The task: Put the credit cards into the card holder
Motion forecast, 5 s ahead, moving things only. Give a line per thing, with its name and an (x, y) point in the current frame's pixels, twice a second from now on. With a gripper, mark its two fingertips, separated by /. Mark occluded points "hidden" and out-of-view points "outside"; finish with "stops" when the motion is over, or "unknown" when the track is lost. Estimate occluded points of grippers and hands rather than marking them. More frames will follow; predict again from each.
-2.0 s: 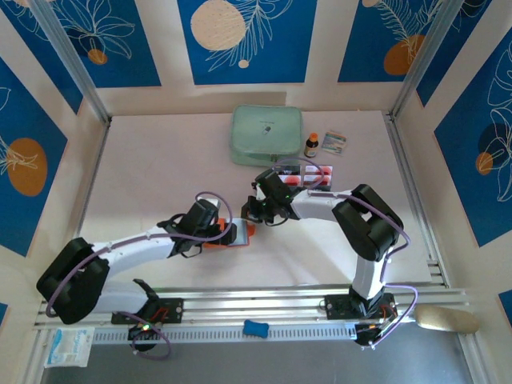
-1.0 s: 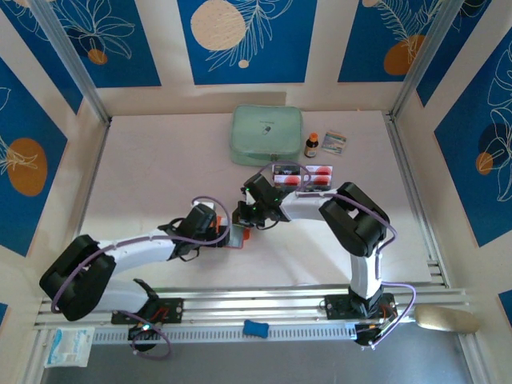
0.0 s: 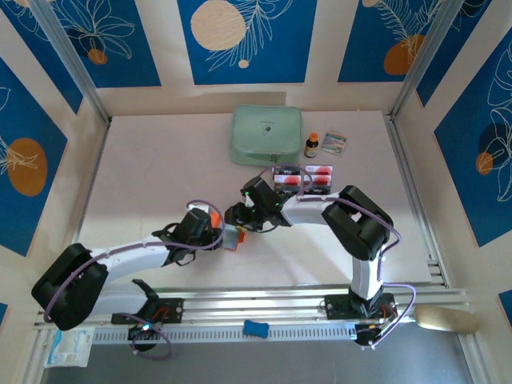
orange card holder wallet: (218, 232) (218, 232) (218, 232) (216, 231) (216, 231) (216, 230) (220, 231) (227, 232) (229, 232) stops
robot's left gripper: (199, 233)/(217, 234) (201, 233)/(216, 234) (201, 234)/(215, 234) (201, 234)/(214, 235) (200, 234)/(214, 235) (198, 233)/(215, 233) (190, 223)/(217, 223) (196, 215)/(224, 215) (206, 213)/(233, 214) (205, 218)/(232, 221) (205, 220)/(231, 224)
robot's right gripper: (227, 221)/(237, 225) (227, 222)/(239, 226) (226, 222)/(238, 226) (224, 221)/(235, 226) (222, 220)/(230, 223) (228, 213)/(238, 217) (240, 233)/(247, 234) (257, 230)/(258, 230) (259, 221)/(262, 221) (250, 221)/(250, 221) (243, 223)/(244, 223)

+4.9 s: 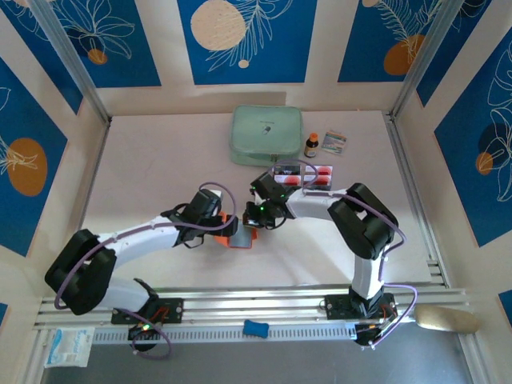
orange card holder wallet: (232, 231) (231, 231) (226, 231) (226, 232) (226, 232) (225, 232) (225, 233) (225, 232) (225, 232) (229, 233) (240, 239)
robot's left gripper: (205, 219)/(231, 223) (204, 227)/(227, 230) (205, 228)/(222, 230) (205, 228)/(221, 230) (204, 228)/(222, 231) (191, 219)/(216, 220) (186, 224)/(212, 224) (184, 229)/(211, 229) (183, 228)/(210, 228) (187, 226)/(214, 226) (194, 228)/(220, 228)
robot's right gripper: (246, 223)/(246, 223) (240, 223)/(241, 223) (239, 219)/(243, 220) (233, 222)/(239, 224) (229, 218)/(235, 221) (215, 212)/(225, 216) (209, 216)/(219, 221) (216, 213)/(226, 218) (245, 225)/(258, 226) (257, 230)/(257, 230) (270, 237)/(271, 237)

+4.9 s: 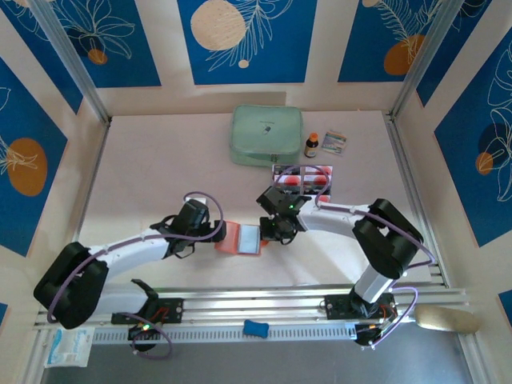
black credit card: hidden hidden (286, 201) (286, 201) (286, 201) (286, 201) (286, 201) (286, 202) (286, 202) (278, 199) (270, 196)
robot's right gripper: (268, 235)/(269, 235) (270, 223)/(281, 223) (277, 192)/(286, 189) (283, 193)/(290, 187) (283, 195)/(289, 189) (283, 195)/(289, 190) (283, 196)/(289, 190) (285, 200)/(293, 194) (288, 198)/(289, 197) (284, 200)/(285, 199) (275, 191)/(276, 191)

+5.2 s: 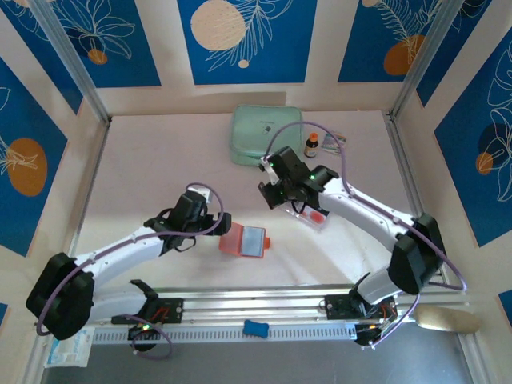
black credit card: (266, 195) (263, 223) (251, 227) (246, 228) (245, 230) (246, 233) (244, 233) (244, 235) (248, 239) stops
robot's left gripper: (200, 217)/(226, 219) (201, 225)/(227, 232) (194, 232)/(221, 237) (192, 236)/(220, 239) (191, 239)/(219, 241) stops
robot's right gripper: (271, 192)/(272, 192) (270, 220)/(271, 220) (259, 225)/(260, 225) (253, 226)/(254, 227) (252, 226)/(252, 226) (254, 231)/(254, 231) (252, 230)/(253, 230) (251, 233)/(251, 233) (253, 238)/(254, 238) stops

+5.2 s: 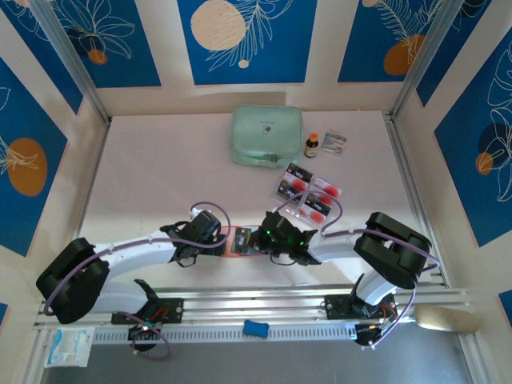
black credit card: (244, 240) (238, 240) (233, 240) (231, 238) (229, 238) (227, 238) (225, 238) stops
robot's left gripper: (191, 240)/(218, 243) (191, 240)/(218, 243) (190, 240)/(217, 242) (186, 235)/(214, 235) (184, 240)/(212, 240) (183, 240)/(212, 239) (182, 233)/(211, 230) (178, 244)/(206, 240) (178, 244)/(206, 240) (177, 228)/(205, 222) (189, 216)/(217, 212)
robot's right gripper: (251, 240)/(251, 240) (250, 240)/(251, 240) (240, 239)/(241, 239) (241, 233)/(246, 234) (239, 237)/(240, 237) (231, 237)/(231, 237) (231, 231)/(232, 231) (234, 236)/(234, 236) (229, 237)/(229, 237) (228, 233)/(228, 233) (250, 219)/(252, 220)

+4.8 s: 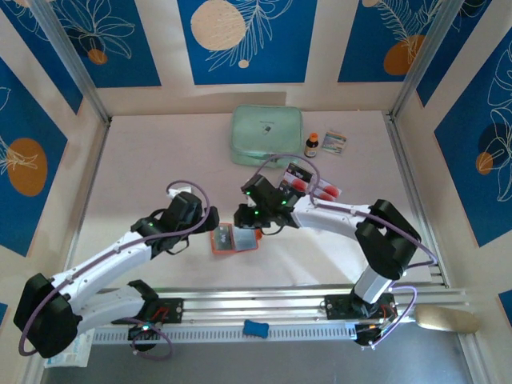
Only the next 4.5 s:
robot's left gripper: (183, 219)/(211, 214) (204, 225)/(232, 224) (207, 230)/(235, 230) (206, 232)/(234, 233) (201, 238)/(228, 239) (202, 238)/(226, 239) (202, 239)/(225, 239) (199, 235)/(225, 236) (181, 229)/(210, 227) (176, 232)/(206, 229)
robot's right gripper: (238, 221)/(240, 222) (250, 220)/(252, 220) (248, 224)/(249, 224) (242, 228)/(242, 228) (240, 227)/(241, 227) (239, 225)/(245, 225) (236, 230)/(244, 231) (233, 229)/(240, 230) (216, 221)/(228, 223) (204, 226)/(215, 228)

